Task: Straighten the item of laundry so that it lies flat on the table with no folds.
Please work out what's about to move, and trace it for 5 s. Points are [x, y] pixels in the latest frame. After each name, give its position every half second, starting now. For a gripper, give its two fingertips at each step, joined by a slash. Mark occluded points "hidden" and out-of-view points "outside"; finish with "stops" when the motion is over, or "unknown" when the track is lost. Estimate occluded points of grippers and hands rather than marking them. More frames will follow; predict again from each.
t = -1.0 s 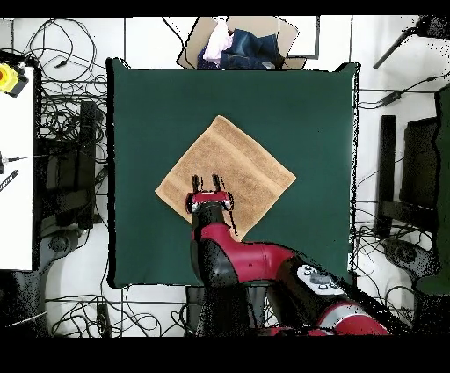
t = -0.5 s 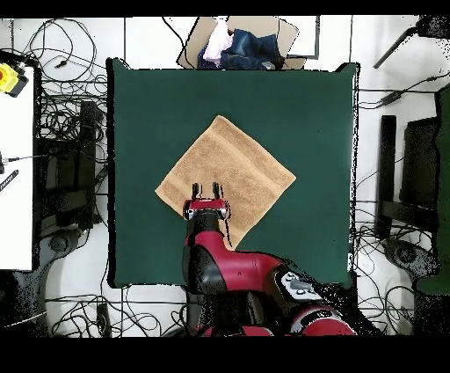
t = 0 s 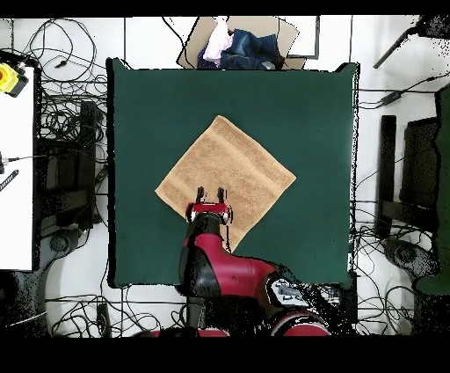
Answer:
gripper: [204, 191]/[217, 191] [209, 197]/[222, 197] [209, 205]/[222, 205] [205, 207]/[217, 208] [203, 216]/[215, 217] [203, 216]/[215, 217] [203, 216]/[215, 217] [204, 220]/[216, 222] [205, 230]/[217, 232] stops

